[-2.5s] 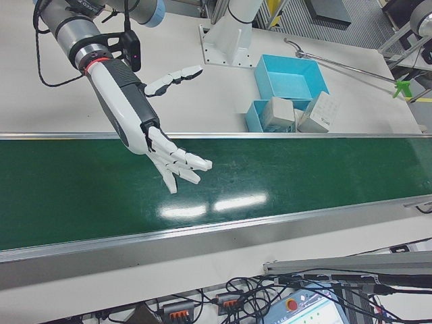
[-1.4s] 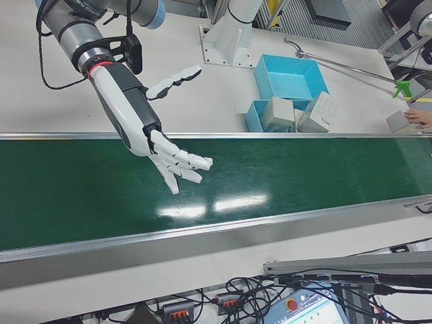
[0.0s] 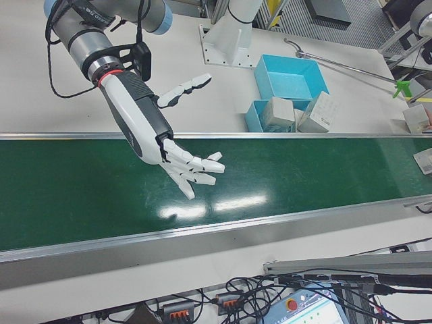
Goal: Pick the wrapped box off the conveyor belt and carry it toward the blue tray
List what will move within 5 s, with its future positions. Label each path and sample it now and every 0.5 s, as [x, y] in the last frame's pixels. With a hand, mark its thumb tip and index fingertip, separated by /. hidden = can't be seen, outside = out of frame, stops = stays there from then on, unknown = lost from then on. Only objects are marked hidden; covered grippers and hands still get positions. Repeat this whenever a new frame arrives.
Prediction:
large plastic-wrapped box: [431, 159] [428, 158] [425, 158] [421, 157] [416, 156] [412, 156] [406, 156] [400, 156] [394, 157] [387, 157] [379, 157]
white five-fingered robot hand: [210, 77]/[224, 169] [201, 75]/[213, 170] [191, 72]/[202, 172] [189, 73]/[199, 173] [192, 77]/[202, 173] [195, 82]/[206, 172] [227, 78]/[248, 159] [222, 79]/[241, 165] [218, 79]/[236, 168] [217, 79]/[235, 169] [219, 84]/[235, 172]
human hand: [425, 128]/[425, 110] [424, 128]/[424, 110] [424, 128]/[422, 109] [423, 128]/[421, 109] [423, 128]/[420, 109] [423, 128]/[420, 109] [423, 128]/[420, 109] [422, 127]/[418, 111] stops

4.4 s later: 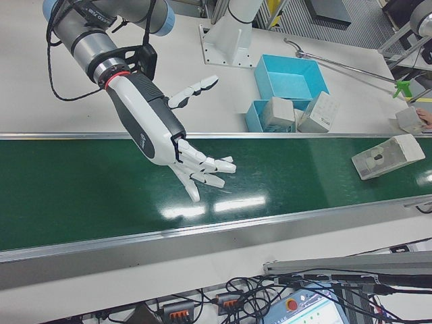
large plastic-wrapped box: [388, 157] [380, 157] [371, 157] [363, 157] [353, 158] [344, 158] [335, 158] [325, 159] [315, 159] [303, 160] [292, 160]
white five-fingered robot hand: [217, 78]/[235, 169] [219, 84]/[235, 172] [220, 89]/[236, 175] [222, 95]/[237, 179] [230, 103]/[246, 184] [237, 108]/[252, 189] [242, 110]/[255, 195] [239, 115]/[250, 200] [233, 119]/[242, 203] stops

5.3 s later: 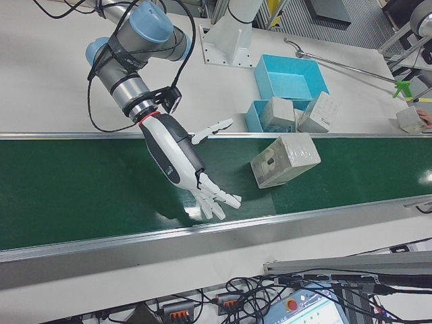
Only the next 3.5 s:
large plastic-wrapped box: [286, 160] [274, 160] [263, 159] [267, 145] [285, 119] [301, 98] [308, 95] [316, 92]
white five-fingered robot hand: [232, 122]/[239, 205] [241, 125]/[249, 204] [250, 129]/[260, 202] [265, 118]/[272, 185] [288, 94]/[288, 154] [305, 73]/[303, 128] [309, 67]/[318, 120] [312, 61]/[333, 112]

